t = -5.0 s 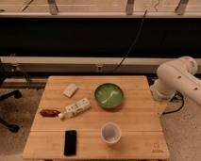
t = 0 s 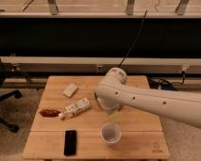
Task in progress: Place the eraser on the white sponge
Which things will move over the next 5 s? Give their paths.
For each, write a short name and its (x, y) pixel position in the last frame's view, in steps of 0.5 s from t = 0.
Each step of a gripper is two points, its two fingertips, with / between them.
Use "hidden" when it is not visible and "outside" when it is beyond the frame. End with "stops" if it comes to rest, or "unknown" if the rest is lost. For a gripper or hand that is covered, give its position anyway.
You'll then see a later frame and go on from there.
robot's right gripper: (112, 125)/(98, 105) (107, 127)/(94, 107) (103, 127)/(91, 107) (95, 122)/(82, 104) (86, 116)/(72, 101) (84, 120)/(69, 106) (81, 129)/(64, 115) (79, 130)/(63, 116) (78, 132)/(62, 118) (78, 133)/(63, 119) (78, 134)/(63, 119)

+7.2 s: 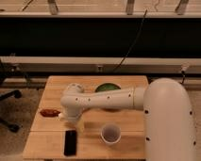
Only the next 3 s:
robot's right gripper: (80, 134)/(61, 124) (81, 133)/(62, 125) (82, 133)/(63, 127) (82, 134)/(62, 128) (75, 142)/(54, 137) (76, 145)/(55, 140) (76, 147)/(59, 143)

